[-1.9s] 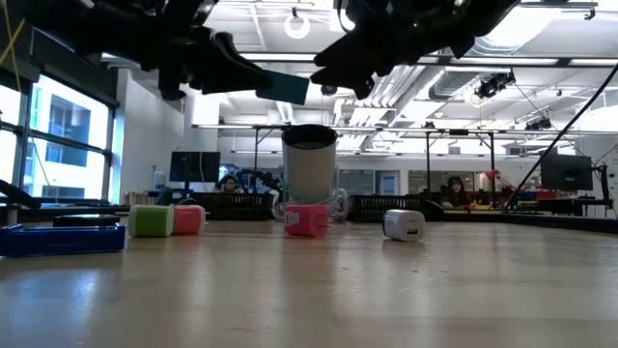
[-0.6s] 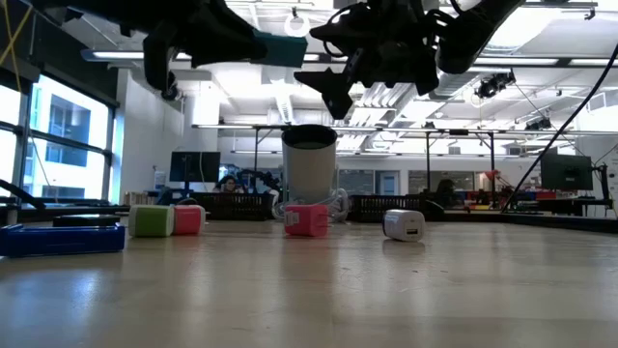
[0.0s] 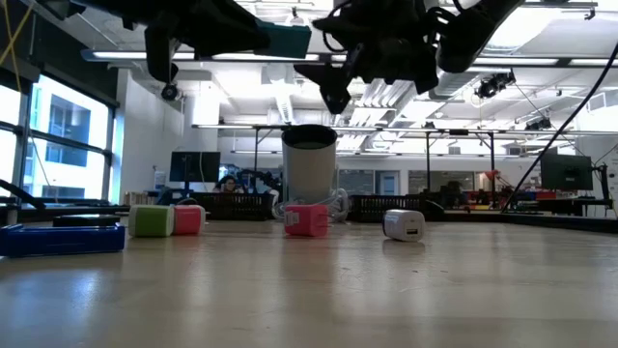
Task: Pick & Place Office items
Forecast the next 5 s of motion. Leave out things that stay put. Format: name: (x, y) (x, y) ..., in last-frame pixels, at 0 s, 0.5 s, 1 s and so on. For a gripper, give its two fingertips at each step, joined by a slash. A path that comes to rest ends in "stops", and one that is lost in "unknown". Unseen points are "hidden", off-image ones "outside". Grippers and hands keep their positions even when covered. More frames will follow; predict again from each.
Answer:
teal rectangular block: (283, 41) (284, 40) (285, 36) (286, 41) (286, 41) (287, 37) (287, 36) (287, 35) (290, 38) (299, 60) (316, 105)
robot's left gripper: (271, 33)/(270, 39) (272, 33)/(270, 38) (274, 29)/(272, 34) (276, 32)/(274, 37) (276, 32)/(274, 37) (277, 27)/(275, 33) (275, 18)/(273, 23) (275, 17)/(273, 22) outside outside (243, 9)/(247, 20)
robot's right gripper: (314, 24)/(296, 63) (310, 20)/(293, 60) (308, 22)/(292, 61) (305, 30)/(296, 53) (306, 30)/(297, 50) (307, 28)/(298, 48) (308, 26)/(298, 45) (308, 25)/(298, 44) (309, 27)/(299, 46) (315, 52)/(308, 67) (328, 101)/(325, 112)

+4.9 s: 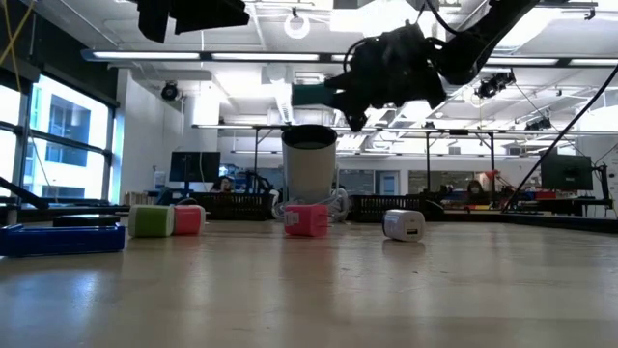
teal rectangular block: (314, 95) (323, 147) (343, 153) (361, 149) (371, 158) (374, 175) hidden hidden hidden hidden hidden
robot's left gripper: (244, 5)/(248, 16) (241, 17)/(245, 28) (239, 26)/(242, 37) (236, 37)/(239, 48) (237, 36)/(239, 46) (237, 37)/(240, 46) (237, 37)/(240, 46) (236, 37)/(240, 46) (236, 37)/(240, 46) (232, 39)/(237, 49) (215, 20)/(218, 22)
robot's right gripper: (326, 89)/(322, 101) (334, 140)/(334, 146) (354, 140)/(354, 146) (375, 140)/(375, 146) (381, 152)/(385, 155) (380, 173)/(386, 174) (387, 184)/(394, 185) (389, 188)/(397, 188) (379, 180)/(386, 183) (367, 91)/(364, 105) outside/(394, 10)

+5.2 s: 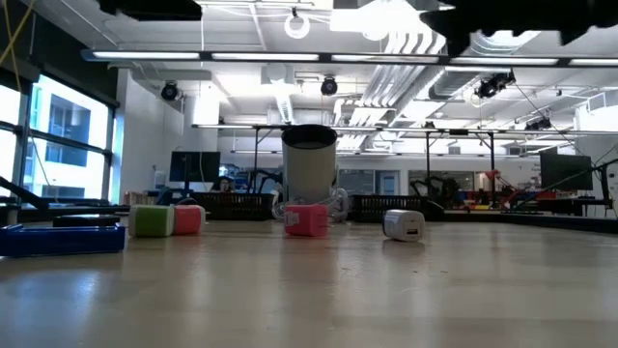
white USB charger: (404, 225) (404, 225) (404, 225) (404, 225) (404, 225) (404, 225) (404, 225) (405, 225) (407, 224) (402, 217) (347, 155)
robot's left gripper: (201, 13)/(201, 8) (185, 23)/(178, 9) (192, 32)/(185, 21) (195, 38)/(188, 28) (194, 42)/(187, 32) (194, 43)/(187, 31) (194, 43)/(187, 31) (194, 45)/(187, 34) (194, 47)/(187, 35) (194, 47)/(187, 35) (201, 62)/(200, 45)
robot's right gripper: outside/(421, 19) (449, 54)/(437, 73) (433, 97)/(421, 119) (402, 161)/(390, 174) (407, 190)/(394, 193) (410, 192)/(396, 193) (410, 199)/(396, 199) (404, 215)/(390, 213) (407, 223)/(397, 221) (397, 213)/(390, 212) (342, 152)/(341, 145)

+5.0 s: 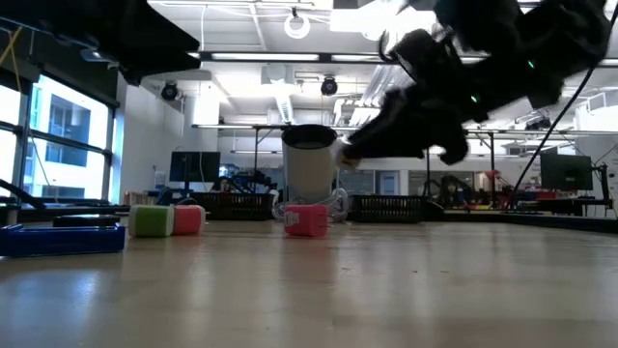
white USB charger: (347, 155) (327, 111) (313, 82) (304, 64) (299, 62) (297, 71) (297, 73) (300, 79) (300, 82) (300, 85) (300, 90)
robot's left gripper: (201, 62)/(200, 45) (226, 68)/(226, 43) (266, 75)/(265, 47) (276, 81)/(275, 54) (292, 79)/(291, 51) (309, 81)/(309, 52) (309, 80)/(309, 52) (309, 85)/(309, 58) (308, 87)/(309, 69) (308, 89)/(309, 72) (308, 89)/(308, 75)
robot's right gripper: (342, 152)/(341, 145) (315, 106)/(316, 94) (312, 85)/(313, 71) (301, 66)/(303, 51) (299, 71)/(299, 58) (295, 75)/(296, 62) (297, 79)/(298, 67) (302, 86)/(302, 73) (302, 87)/(303, 74) (301, 91)/(303, 67) (304, 82)/(306, 58)

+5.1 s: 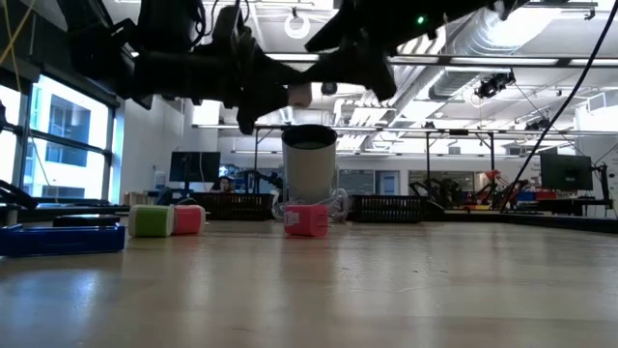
white USB charger: (299, 91) (267, 90) (216, 71) (193, 88) (196, 111) (212, 130) (225, 145) (242, 159) (255, 175) (258, 184) (257, 187)
robot's left gripper: (306, 95)/(307, 82) (272, 89)/(274, 81) (220, 72)/(219, 64) (197, 86)/(197, 80) (200, 114)/(204, 111) (218, 130)/(223, 127) (225, 145)/(231, 142) (245, 161)/(251, 158) (258, 176)/(265, 172) (259, 184)/(267, 181) (257, 188)/(266, 184)
robot's right gripper: (307, 74)/(309, 49) (347, 29)/(348, 12) (411, 29)/(409, 25) (433, 52)/(432, 51) (437, 82)/(438, 80) stops

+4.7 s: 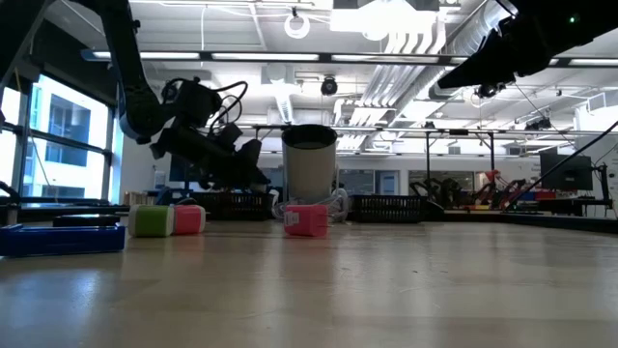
robot's left gripper: (258, 185)/(266, 183) (257, 187)/(266, 184) (258, 186)/(267, 183) (259, 187)/(269, 183) (260, 183)/(270, 179) (264, 137)/(272, 131) (234, 99)/(239, 91) (200, 78)/(202, 67) (177, 85)/(172, 70) (161, 86)/(148, 67) (160, 66)/(142, 45)
robot's right gripper: (439, 86)/(440, 83) (439, 86)/(440, 84) (439, 87)/(441, 84) (440, 88)/(441, 85) (440, 88)/(441, 85) (448, 88)/(449, 85) (459, 67)/(462, 63) (471, 43)/(469, 47) (470, 41)/(462, 53) (425, 50)/(419, 62) (407, 54)/(401, 69)

